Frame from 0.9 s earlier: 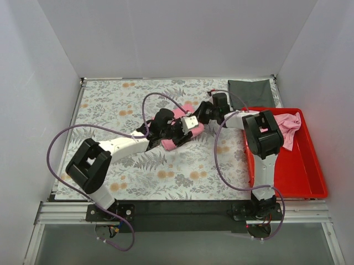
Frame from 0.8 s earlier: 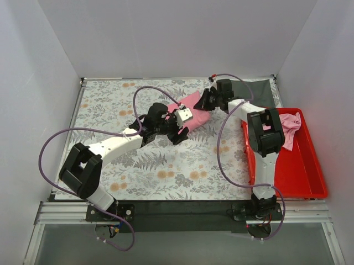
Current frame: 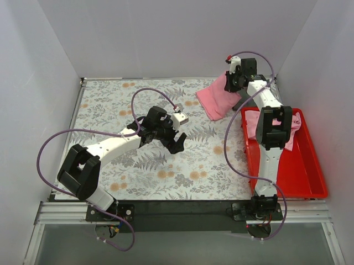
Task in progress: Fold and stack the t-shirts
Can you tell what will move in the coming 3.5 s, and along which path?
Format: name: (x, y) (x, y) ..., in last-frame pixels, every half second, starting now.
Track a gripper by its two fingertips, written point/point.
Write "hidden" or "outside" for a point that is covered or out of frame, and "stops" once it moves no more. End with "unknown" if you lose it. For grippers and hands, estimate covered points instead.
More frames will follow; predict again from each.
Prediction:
folded pink t-shirt: (218, 98) (223, 92) (228, 84) (232, 80) (244, 84) (248, 90) (252, 93) (252, 93)
robot's left gripper: (175, 137)/(184, 150) (175, 137)/(184, 150) (175, 138)/(184, 150) (175, 138)/(184, 151) (175, 138)/(184, 150) (175, 138)/(184, 151) (165, 125)/(178, 132) (134, 113)/(148, 112)
robot's right gripper: (226, 89)/(226, 89) (229, 83)/(229, 83) (231, 75)/(231, 75) (235, 72)/(235, 72) (251, 75)/(251, 75) (255, 82)/(258, 81) (256, 78)/(273, 73) (239, 98)/(255, 90)

